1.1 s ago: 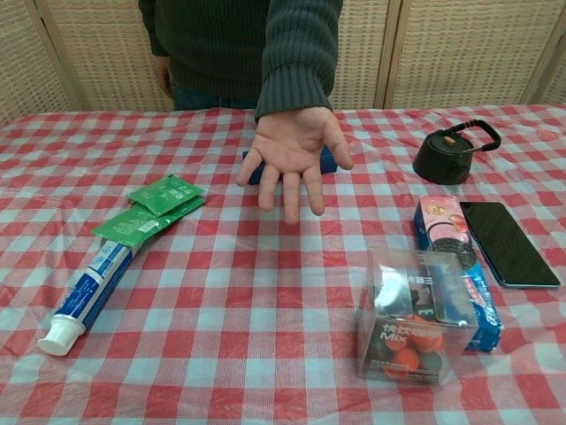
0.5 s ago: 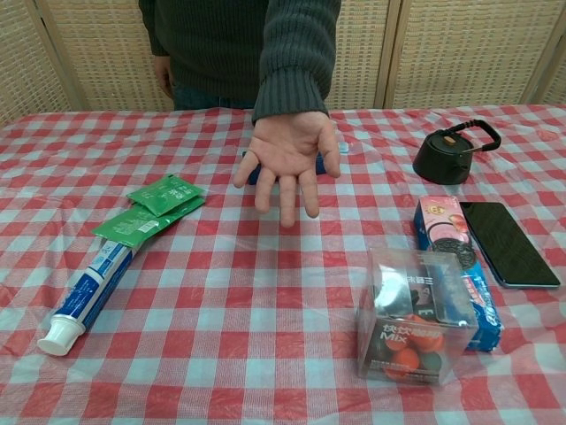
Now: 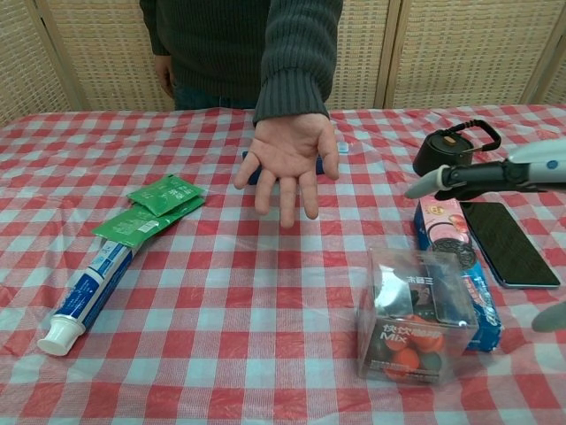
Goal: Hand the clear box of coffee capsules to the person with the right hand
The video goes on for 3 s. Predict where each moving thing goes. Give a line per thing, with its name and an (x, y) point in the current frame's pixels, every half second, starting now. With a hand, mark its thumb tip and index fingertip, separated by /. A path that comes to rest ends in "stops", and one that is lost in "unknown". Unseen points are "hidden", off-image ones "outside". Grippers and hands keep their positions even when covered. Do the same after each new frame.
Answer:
clear box of coffee capsules: (415, 316) (416, 315) (409, 289) (374, 177) (303, 137) (295, 146) (303, 141)
five-fingered robot hand: (533, 325)/(406, 195) (461, 348)/(358, 232) (427, 313)/(356, 226) (394, 177)/(329, 104) (316, 127)/(265, 64) (306, 144)/(258, 61) (390, 83)/(338, 14)
human hand on the right: (333, 178)/(312, 218) (340, 184)/(320, 223) (350, 188)/(331, 226) (359, 189)/(340, 227) (357, 188)/(338, 222) (345, 186)/(333, 214) (340, 182)/(334, 208)

